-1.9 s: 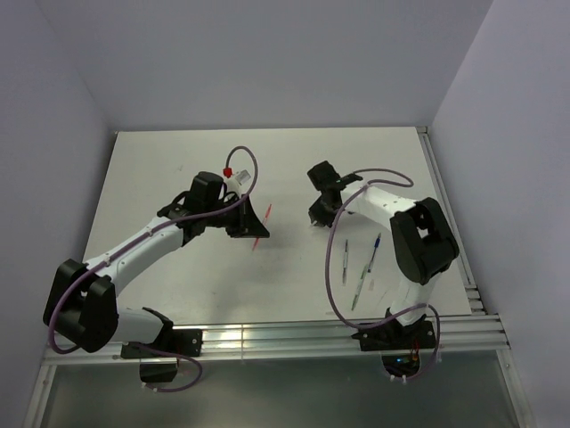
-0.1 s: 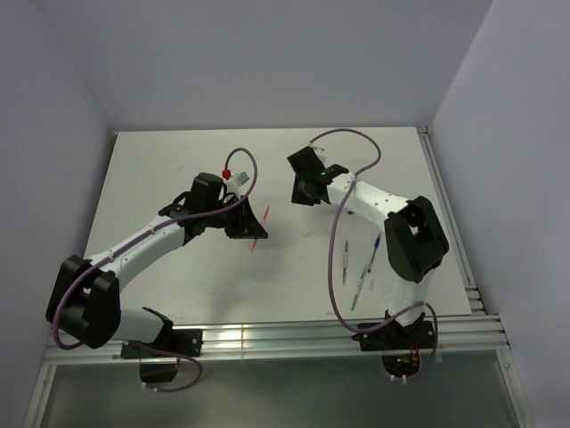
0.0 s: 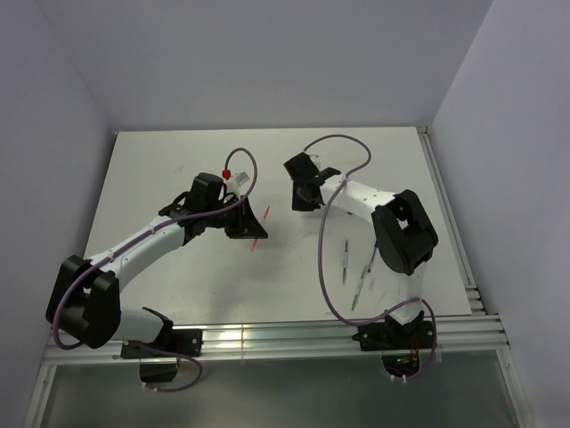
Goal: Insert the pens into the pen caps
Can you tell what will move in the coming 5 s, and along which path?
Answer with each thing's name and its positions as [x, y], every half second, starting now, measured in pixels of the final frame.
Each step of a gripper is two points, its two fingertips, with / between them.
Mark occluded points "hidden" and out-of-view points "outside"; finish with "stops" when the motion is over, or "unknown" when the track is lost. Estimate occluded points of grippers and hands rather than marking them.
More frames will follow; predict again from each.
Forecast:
robot's right gripper: [301, 209]/[301, 209] [307, 220]/[307, 220] [313, 227]/[313, 227] [313, 230]/[313, 230] [309, 237]/[309, 237] [308, 237]/[308, 237] [296, 231]/[300, 230] [293, 239]/[299, 235] stops

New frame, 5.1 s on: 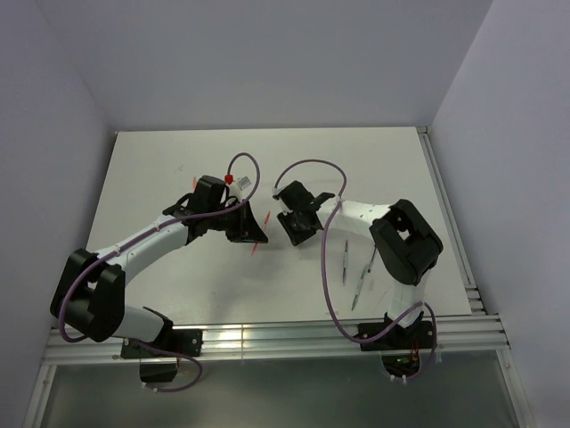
pink highlighter pen: [260, 234] [260, 234] [259, 233] [278, 195] [292, 184] [302, 193] stops
clear pen cap: hidden hidden [297, 247] [310, 184] [315, 155] [314, 152] [312, 154] [308, 160] stops
robot's left gripper: [265, 241]/[267, 240] [265, 240]/[266, 240] [264, 239]/[265, 239] [278, 201]/[280, 201] [303, 185]/[304, 185] [311, 199]/[311, 199] stops
robot's right gripper: [293, 243]/[299, 240] [296, 245]/[299, 243] [296, 246]/[296, 246] [313, 175]/[313, 175] [311, 154]/[311, 154] [315, 146]/[315, 146] [314, 147]/[314, 147] [309, 155]/[309, 155] [312, 156]/[312, 156] [309, 158]/[309, 158] [308, 161]/[308, 161]

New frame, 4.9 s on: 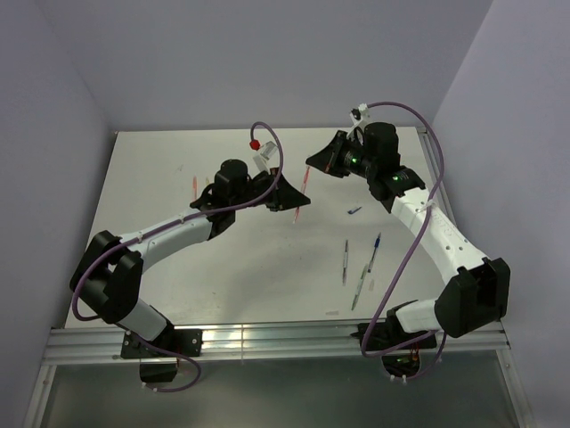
pink highlighter pen: [302, 194] [298, 191] [297, 182] [294, 179] [290, 176] [286, 173] [284, 169] [282, 164] [278, 161] [283, 166] [286, 170]
clear pen cap: [308, 163] [304, 162] [301, 151] [295, 147] [290, 149] [286, 146] [285, 142] [283, 138] hidden hidden [286, 144]
robot's left gripper: [308, 200]/[309, 200] [305, 196]/[306, 196] [304, 186]/[305, 186] [301, 182]/[302, 182] [297, 182]/[298, 182] [292, 177]/[294, 178] [289, 172]/[291, 172] [286, 168]/[288, 168] [277, 163]/[279, 163] [286, 171]/[288, 171] [293, 179]/[295, 180]
robot's right gripper: [308, 161]/[308, 161] [304, 161]/[304, 161] [300, 150]/[300, 150] [292, 148]/[292, 148] [288, 150]/[288, 150] [286, 147]/[286, 147] [284, 143]/[284, 143] [282, 140]/[282, 140] [276, 139]/[276, 139] [283, 143]/[283, 143] [289, 150]/[292, 150]

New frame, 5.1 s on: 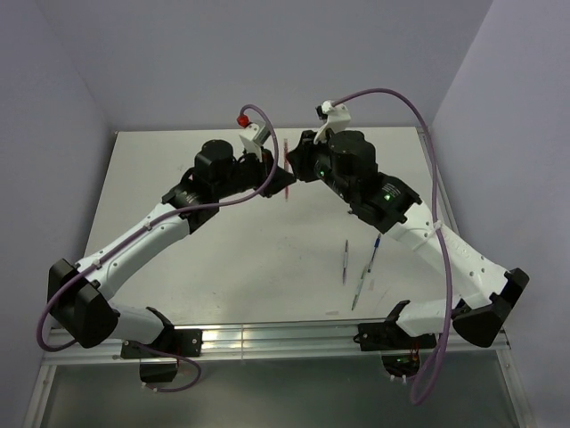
pink highlighter pen: [286, 170] [284, 168] [289, 181] [293, 188] [296, 192] [298, 196] [300, 197] [297, 184] [296, 175] stops
robot's left gripper: [293, 176]/[294, 177] [292, 175]/[294, 177] [297, 193]/[297, 194] [305, 204]/[305, 205] [307, 208]/[307, 209] [307, 208]/[307, 209] [308, 207]/[308, 208] [304, 191]/[305, 192] [300, 180]/[302, 180] [296, 174]/[299, 175] [297, 174]/[299, 175]
robot's right gripper: [289, 153]/[295, 152] [307, 163]/[318, 161] [300, 161]/[309, 156] [295, 165]/[303, 160] [293, 166]/[299, 163] [293, 166]/[296, 165] [294, 166]/[294, 166] [293, 155]/[293, 154] [291, 146]/[292, 146] stops

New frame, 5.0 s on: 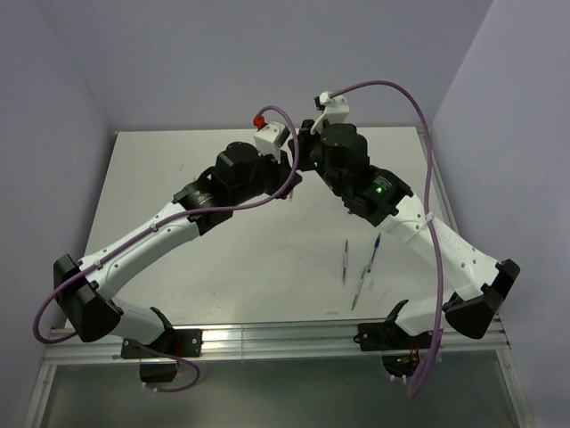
pink highlighter pen: [294, 171] [282, 177] [280, 175] [265, 173] [245, 177] [232, 188] [226, 194] [223, 198] [222, 198] stops
clear pen cap: hidden hidden hidden [276, 155] [252, 155] hidden hidden hidden hidden hidden hidden
robot's left gripper: [297, 174]/[299, 175] [288, 177]/[289, 178] [285, 176]/[285, 177] [275, 168]/[276, 168] [243, 186]/[245, 185] [231, 196]/[233, 195] [224, 199]/[226, 199] [220, 201]/[225, 200] [219, 201]/[225, 200] [216, 203]/[223, 201] [220, 191]/[228, 190]
robot's right gripper: [291, 143]/[292, 143] [283, 143]/[284, 143] [285, 145]/[287, 144] [306, 136]/[323, 134] [314, 144]/[332, 145] [311, 154]/[328, 155] [311, 157]/[327, 158] [311, 157]/[327, 158] [311, 157]/[327, 158] [311, 157]/[328, 158] [318, 156]/[335, 158]

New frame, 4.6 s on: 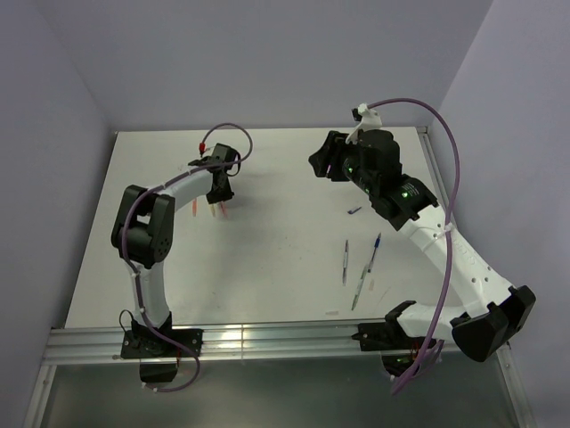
robot's left gripper: [216, 202]/[223, 200] [225, 192]/[232, 190] [293, 215]/[301, 215] [324, 237]/[333, 239] [330, 255]/[340, 258] [318, 271]/[329, 275] [323, 289]/[332, 299] [325, 301]/[333, 312] [326, 305]/[332, 316] [327, 305]/[333, 315] [331, 308]/[334, 313]
robot's right gripper: [312, 157]/[328, 158] [319, 157]/[336, 159] [350, 160]/[366, 166] [374, 166]/[390, 174] [375, 172]/[391, 180] [374, 182]/[389, 189] [375, 186]/[391, 193] [375, 188]/[390, 195] stops

